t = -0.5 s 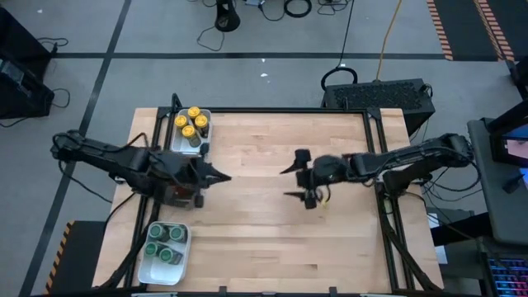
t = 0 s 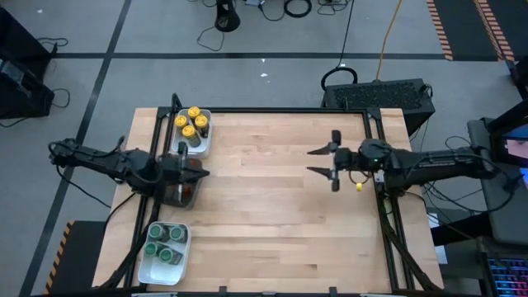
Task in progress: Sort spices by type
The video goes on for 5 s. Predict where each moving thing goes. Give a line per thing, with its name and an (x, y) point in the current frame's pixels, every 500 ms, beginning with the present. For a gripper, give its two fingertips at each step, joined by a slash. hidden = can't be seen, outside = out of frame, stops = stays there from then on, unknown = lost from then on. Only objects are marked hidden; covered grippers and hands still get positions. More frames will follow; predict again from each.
robot's right gripper: (305, 167)/(305, 155) (320, 159)/(320, 155) (322, 159)/(322, 159) (326, 160)/(326, 160) (328, 161)/(328, 161) (327, 168)/(327, 168) stops

